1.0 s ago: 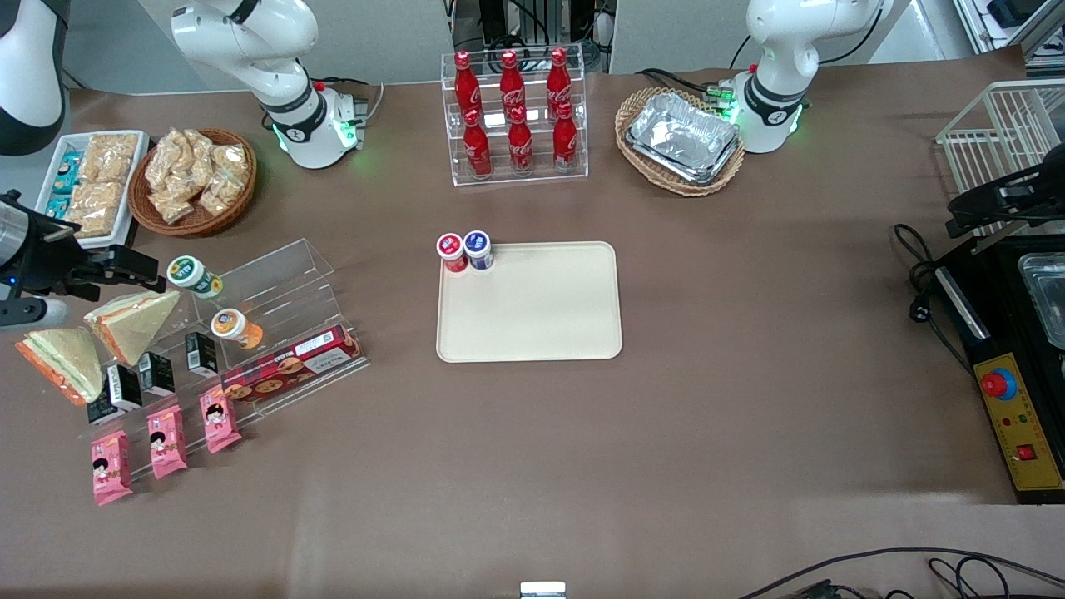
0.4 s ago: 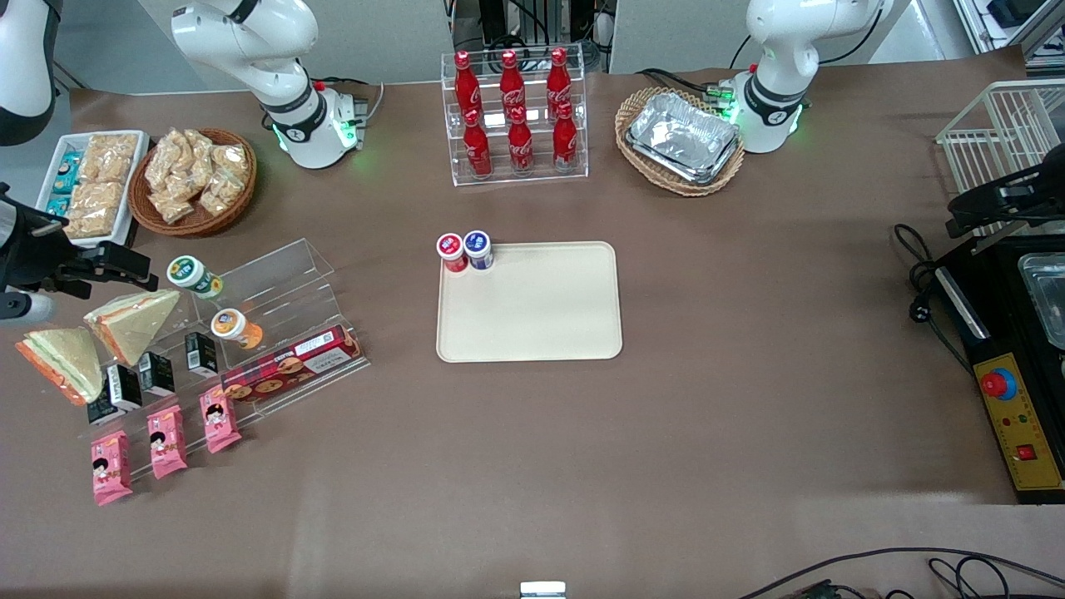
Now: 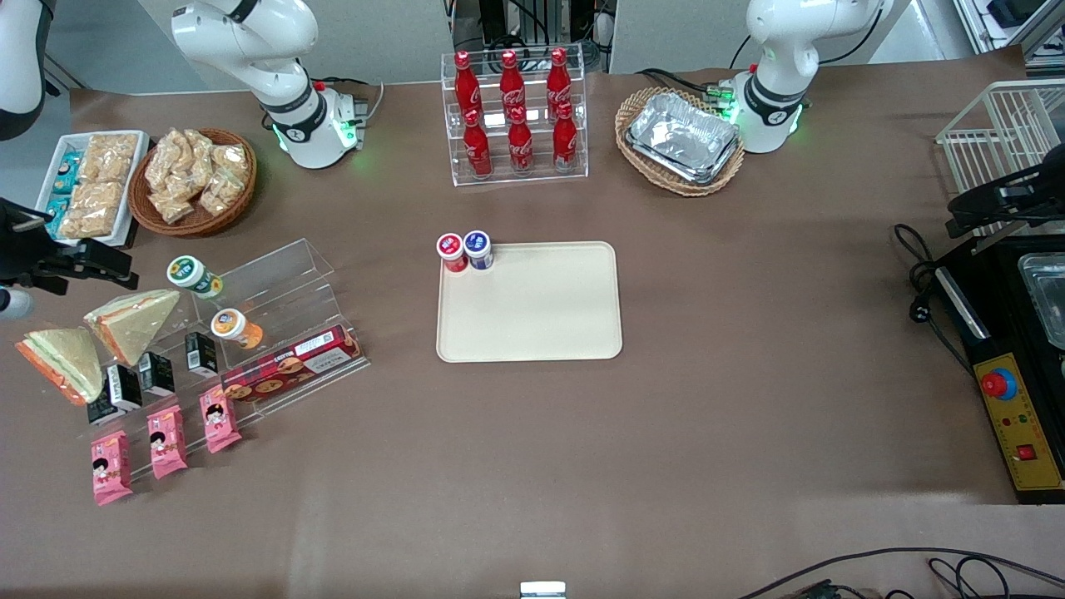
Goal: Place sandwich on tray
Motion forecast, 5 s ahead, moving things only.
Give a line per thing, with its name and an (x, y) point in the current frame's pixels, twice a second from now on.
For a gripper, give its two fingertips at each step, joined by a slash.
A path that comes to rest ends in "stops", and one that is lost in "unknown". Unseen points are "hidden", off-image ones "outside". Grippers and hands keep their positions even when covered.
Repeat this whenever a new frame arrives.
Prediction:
wrapped triangular sandwich: (65, 363) (65, 363) (65, 363) (65, 363) (65, 363) (65, 363) (65, 363) (65, 363) (60, 364) (55, 359) (120, 351)
gripper: (71, 288)/(134, 284) (2, 294)/(70, 280) outside/(54, 305) outside/(53, 322) (0, 366)/(54, 335) (12, 367)/(62, 337) (28, 364)/(75, 334) (41, 360)/(82, 334) (43, 360)/(67, 345) (20, 354)/(45, 336) (97, 350)/(117, 325)

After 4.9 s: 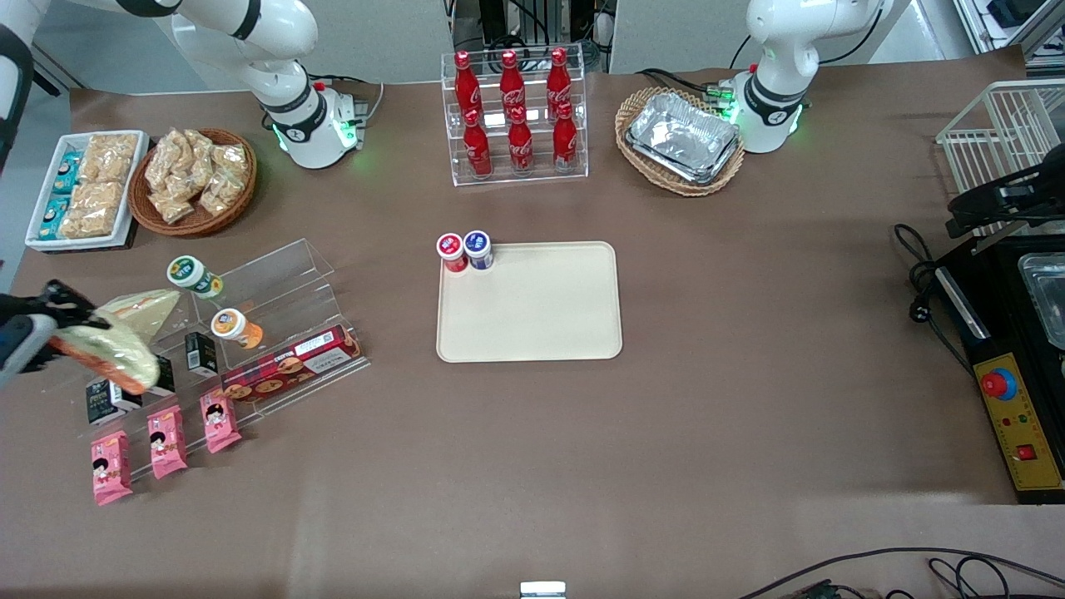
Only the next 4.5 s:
wrapped triangular sandwich: (108, 351) (209, 353) (363, 353) (476, 328) (522, 321) (526, 323) stops
gripper: (85, 349)/(106, 325) (193, 354)/(207, 326) (333, 356)/(346, 328) (435, 326)/(444, 298) (499, 324)/(503, 299) (509, 327)/(511, 303) (520, 331)/(520, 308) (519, 338)/(520, 309) (506, 354)/(512, 310) (397, 353)/(429, 307)

